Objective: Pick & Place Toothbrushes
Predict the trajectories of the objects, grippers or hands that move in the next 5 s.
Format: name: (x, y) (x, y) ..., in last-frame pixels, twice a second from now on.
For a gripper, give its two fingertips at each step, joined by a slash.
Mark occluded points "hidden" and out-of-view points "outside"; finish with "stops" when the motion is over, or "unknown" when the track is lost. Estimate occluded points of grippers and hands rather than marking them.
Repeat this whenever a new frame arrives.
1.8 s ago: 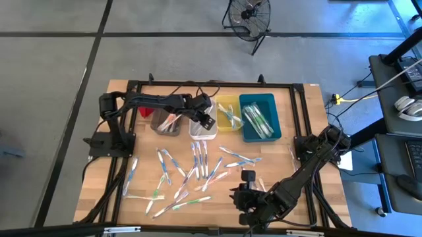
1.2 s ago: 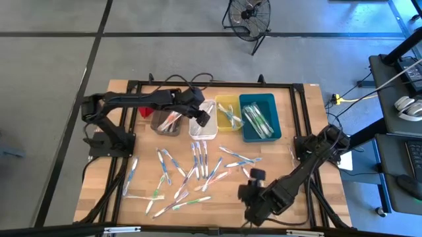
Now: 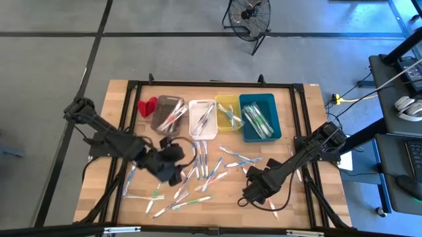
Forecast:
orange toothbrush: (268, 197) (268, 197) (269, 195) (272, 190) (274, 185) (255, 186) (225, 191) (214, 194) (210, 190) (204, 177) (168, 135)
robot's left gripper: (185, 156)/(187, 165) (179, 167)/(182, 176) (182, 170)/(184, 179) (182, 170)/(184, 178) (187, 170)/(189, 178) (196, 171)/(198, 178) (214, 185)/(214, 193) (221, 183)/(220, 192) (221, 188)/(221, 189) (211, 176)/(211, 177) (183, 136)/(183, 136)
robot's right gripper: (264, 184)/(267, 178) (260, 188)/(265, 180) (259, 186)/(264, 178) (259, 185)/(261, 181) (265, 178)/(265, 178) (245, 177)/(245, 177) (219, 193)/(219, 193) (211, 193)/(211, 193) (211, 194)/(210, 191) (219, 203)/(217, 190) (228, 183)/(229, 171)

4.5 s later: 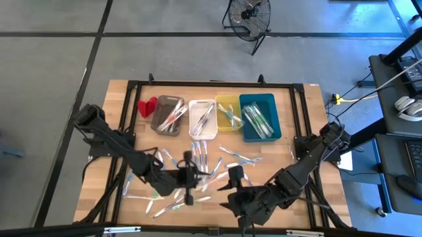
orange toothbrush: (204, 177) (168, 135) (165, 118) (167, 117) stops
robot's left gripper: (211, 176)/(211, 177) (183, 136)/(183, 136) (164, 112)/(165, 113) (167, 112)/(168, 112) (168, 116)/(169, 117) (170, 113)/(173, 116) (180, 116)/(183, 120) (182, 133)/(184, 138) (185, 143)/(186, 149) (190, 160)/(191, 166) (192, 162)/(192, 168)
robot's right gripper: (219, 203)/(217, 190) (228, 183)/(229, 171) (227, 181)/(228, 172) (227, 181)/(228, 172) (227, 182)/(227, 172) (230, 182)/(230, 172) (231, 176)/(231, 164) (234, 168)/(233, 158) (232, 166)/(231, 158) (232, 164)/(231, 163) (229, 165)/(229, 164)

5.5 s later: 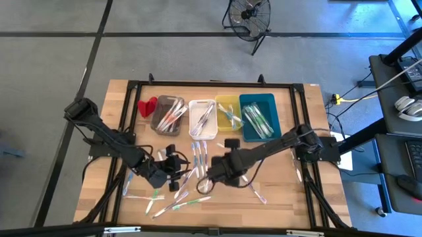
blue toothbrush: (245, 159) (241, 141) (240, 122) (236, 119) stops
robot's right gripper: (229, 159)/(229, 158) (224, 136)/(224, 135) (227, 110)/(227, 110) (224, 110)/(225, 110) (225, 113)/(225, 112) (222, 112)/(223, 111) (222, 112)/(226, 109) (222, 110)/(228, 104) (229, 136)/(233, 128) (238, 152)/(239, 144) (239, 150)/(240, 144)

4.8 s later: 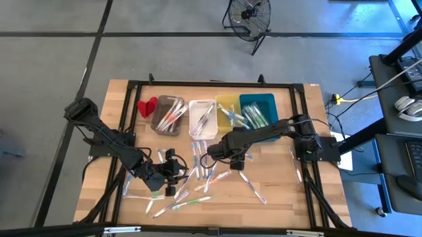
blue toothbrush: (235, 151) (235, 151) (235, 151) (235, 151) (234, 151) (234, 152) (235, 153) (243, 152) (237, 138) (235, 128) (235, 120)
robot's right gripper: (240, 152)/(241, 145) (238, 156)/(238, 150) (232, 154)/(233, 148) (228, 152)/(229, 145) (229, 153)/(230, 146) (229, 152)/(229, 152) (229, 153)/(229, 152) (236, 150)/(236, 150) (225, 139)/(225, 138) (226, 113)/(227, 113) (232, 112)/(232, 111)

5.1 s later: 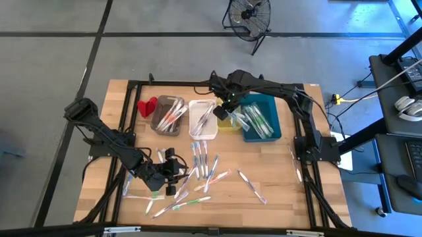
robot's left gripper: (189, 169)/(189, 175) (189, 169)/(189, 175) (189, 169)/(189, 175) (189, 169)/(189, 175) (189, 169)/(189, 175) (189, 169)/(189, 175) (189, 169)/(189, 175) (189, 171)/(189, 177) (192, 172)/(192, 178) (195, 176)/(195, 183) (190, 173)/(191, 179)
robot's right gripper: (229, 111)/(230, 111) (225, 112)/(225, 111) (223, 111)/(224, 111) (225, 112)/(225, 112) (225, 113)/(225, 112) (223, 113)/(227, 110) (221, 113)/(229, 106) (221, 113)/(231, 103) (220, 158)/(228, 142) (236, 196)/(243, 178) (237, 195)/(244, 177)

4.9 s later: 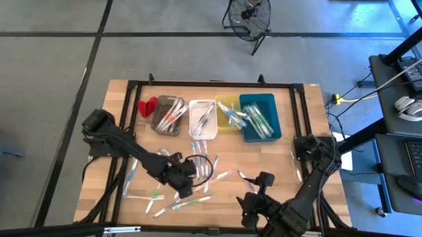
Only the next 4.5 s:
purple toothbrush: (185, 182) (185, 182) (185, 182) (185, 182) (185, 180) (184, 176) (186, 155) (199, 125) (207, 114) (206, 117)
robot's left gripper: (190, 173)/(192, 179) (190, 172)/(192, 177) (191, 170)/(194, 176) (190, 171)/(194, 179) (190, 171)/(192, 177) (192, 173)/(192, 174) (198, 160)/(198, 161) (217, 118)/(217, 119) (216, 110)/(217, 110) (215, 113)/(215, 113)
robot's right gripper: (237, 196)/(244, 177) (236, 190)/(243, 173) (237, 188)/(244, 172) (237, 188)/(244, 172) (237, 188)/(243, 172) (237, 188)/(243, 172) (237, 187)/(243, 172) stops

